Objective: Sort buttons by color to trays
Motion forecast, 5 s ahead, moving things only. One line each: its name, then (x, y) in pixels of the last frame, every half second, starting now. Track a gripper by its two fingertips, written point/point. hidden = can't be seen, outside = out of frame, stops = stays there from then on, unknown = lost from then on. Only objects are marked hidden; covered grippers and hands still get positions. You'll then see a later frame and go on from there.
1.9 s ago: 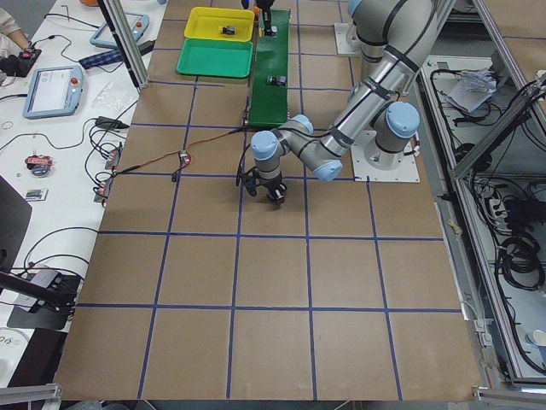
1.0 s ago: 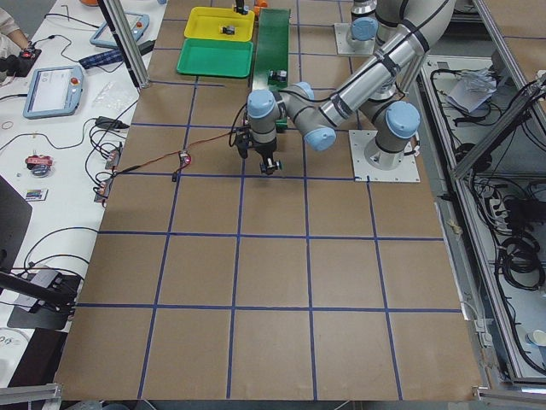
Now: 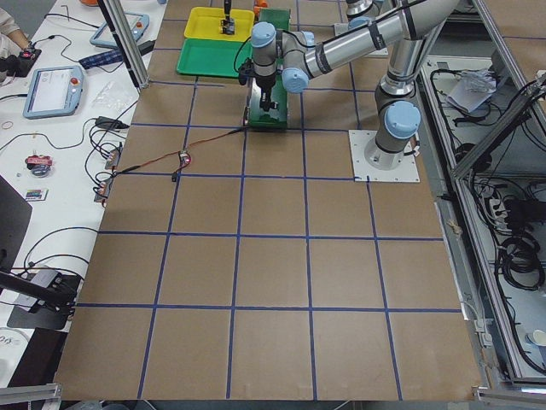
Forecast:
green push button with black body: (270, 106) (270, 107) (271, 104) (271, 100) (271, 96) (271, 93) (271, 91) (271, 88) (272, 84) (272, 81) (272, 77)
green push button with black body: hidden hidden hidden hidden (278, 57) (278, 55) (278, 53) (277, 50) (264, 39) (251, 27) (235, 38)
robot's left gripper: (267, 111)/(268, 103) (269, 112)/(269, 104) (265, 109)/(266, 92) (263, 88)/(263, 70) (262, 71)/(261, 54) (255, 66)/(254, 49) (256, 61)/(255, 45) (255, 56)/(254, 39) stops
robot's right gripper: (228, 18)/(229, 9) (241, 1)/outside (263, 2)/outside (275, 19)/(278, 9) (282, 34)/(285, 24) (280, 46)/(283, 36) (280, 52)/(283, 42) (279, 55)/(281, 46) (274, 48)/(275, 43) (254, 34)/(256, 29) (233, 46)/(235, 41)

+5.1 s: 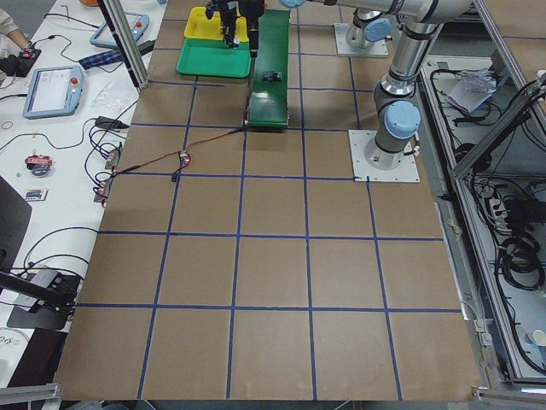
green push button with black body: (272, 76) (272, 73) (273, 70) (273, 67) (273, 64) (273, 61) (273, 59) (273, 56) (270, 53) (256, 48) (242, 42)
robot's right gripper: (232, 47)/(233, 42) (231, 50)/(233, 45) (229, 50)/(233, 39) (238, 33)/(242, 22) (260, 25)/(264, 14) (270, 35)/(274, 25) (269, 47)/(271, 37) (270, 55)/(272, 45) (271, 56)/(272, 50) (265, 48)/(266, 43) (239, 43)/(240, 38)

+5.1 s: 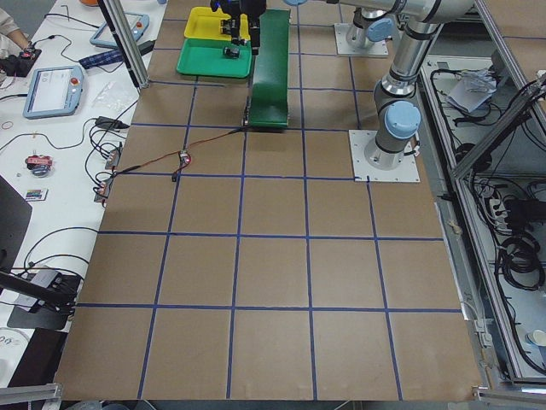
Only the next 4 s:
green push button with black body: (238, 41) (228, 48) (222, 54) stops
robot's left gripper: (255, 56)/(253, 38) (258, 56)/(255, 38) (259, 57)/(256, 39) (258, 62)/(254, 44) (259, 67)/(255, 49) (262, 67)/(258, 49) (256, 68)/(253, 50) stops
robot's right gripper: (231, 46)/(232, 41) (218, 54)/(219, 49) (219, 54)/(221, 48) (219, 47)/(223, 36) (241, 14)/(244, 3) outside outside outside outside

